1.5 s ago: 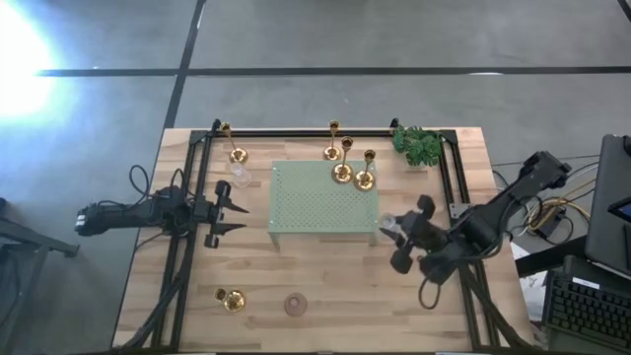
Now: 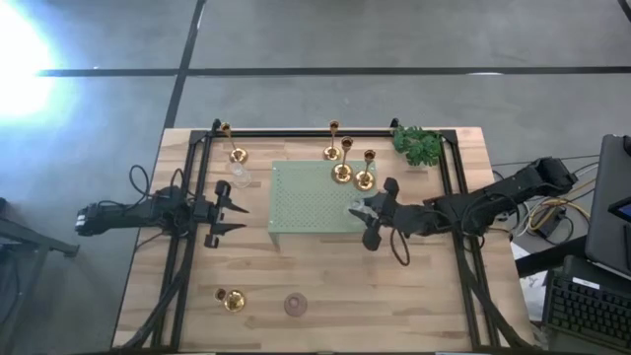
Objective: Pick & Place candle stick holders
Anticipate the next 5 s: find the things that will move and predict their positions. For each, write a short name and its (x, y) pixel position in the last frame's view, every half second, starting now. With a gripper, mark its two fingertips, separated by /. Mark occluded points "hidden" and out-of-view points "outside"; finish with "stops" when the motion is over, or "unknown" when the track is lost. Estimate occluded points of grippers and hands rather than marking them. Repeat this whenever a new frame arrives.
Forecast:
robot's right gripper: (350, 208)/(353, 201) (347, 207)/(349, 201) (347, 203)/(350, 197) (347, 203)/(350, 197) (346, 207)/(354, 190) (389, 202)/(399, 186) (405, 235)/(409, 228) (394, 240)/(394, 240) (401, 229)/(401, 229) stops

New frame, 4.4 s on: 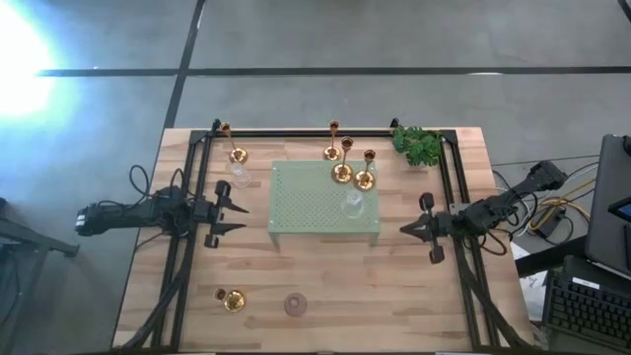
robot's left gripper: (249, 214)/(247, 226) (249, 214)/(247, 226) (246, 204)/(244, 217) (242, 196)/(239, 208) (236, 184)/(235, 195) (249, 146)/(255, 158) (272, 101)/(279, 110) (299, 94)/(303, 104) (307, 113)/(307, 122) (315, 121)/(315, 129) (324, 125)/(324, 134)

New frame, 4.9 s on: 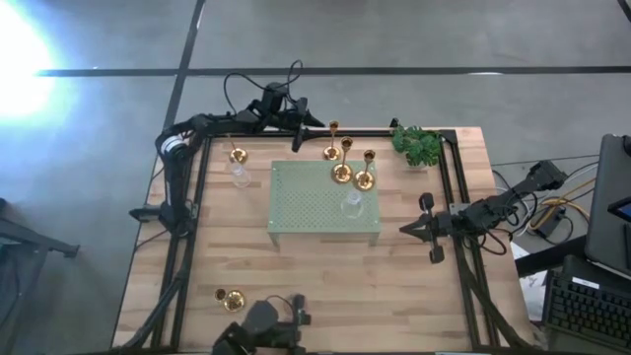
gold candlestick holder: (332, 144) (332, 144) (332, 144) (327, 131) (322, 118) (317, 106) (311, 122) (306, 139) (305, 152) (311, 158) (313, 161)
robot's left gripper: (324, 125)/(323, 134) (328, 128)/(328, 137) (336, 131)/(336, 140) (337, 134)/(337, 138) (337, 123)/(337, 124) (319, 94)/(320, 95) (297, 109)/(297, 110) (303, 132)/(302, 133) (309, 142)/(308, 143) (316, 148)/(316, 149) (319, 151)/(319, 153)

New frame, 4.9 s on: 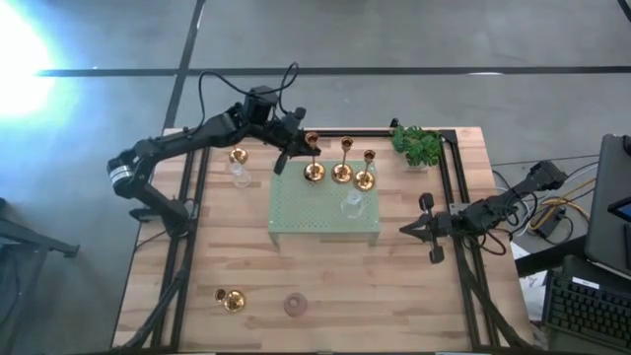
gold candlestick holder: (314, 161) (312, 163) (312, 164) (312, 163) (311, 163) (307, 162) (302, 162) stops
robot's left gripper: (319, 151)/(318, 152) (318, 153)/(317, 155) (316, 156)/(316, 157) (316, 156)/(316, 157) (317, 154)/(317, 155) (315, 153)/(315, 154) (307, 151)/(307, 152) stops

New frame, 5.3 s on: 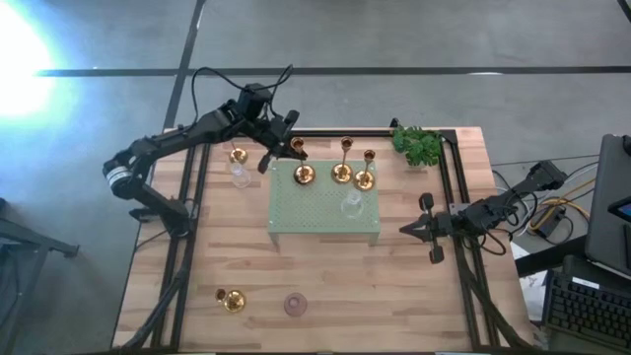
robot's left gripper: (306, 155)/(305, 156) (306, 155)/(305, 156) (306, 154)/(305, 155) (307, 152)/(306, 153) (307, 151)/(307, 153) (308, 147)/(307, 152) (309, 144)/(306, 155) (310, 140)/(305, 157) (296, 136)/(293, 154) (257, 119)/(264, 137) (223, 132)/(234, 146)

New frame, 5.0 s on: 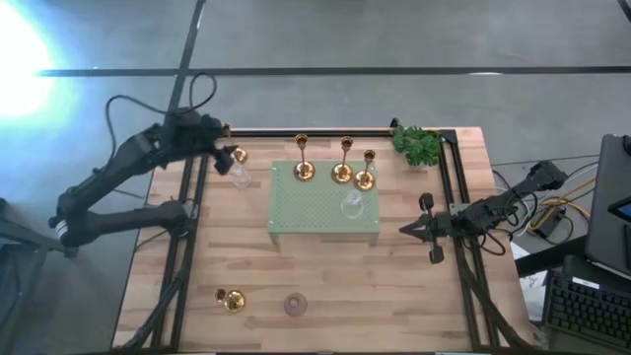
robot's left gripper: (225, 130)/(236, 144) (218, 165)/(223, 180) (213, 203)/(212, 215) (204, 219)/(200, 232) (206, 213)/(201, 229) (227, 177)/(228, 191) (245, 200)/(237, 214) (238, 211)/(237, 228) (227, 237)/(225, 253) (217, 264)/(216, 278) (219, 287)/(215, 302)

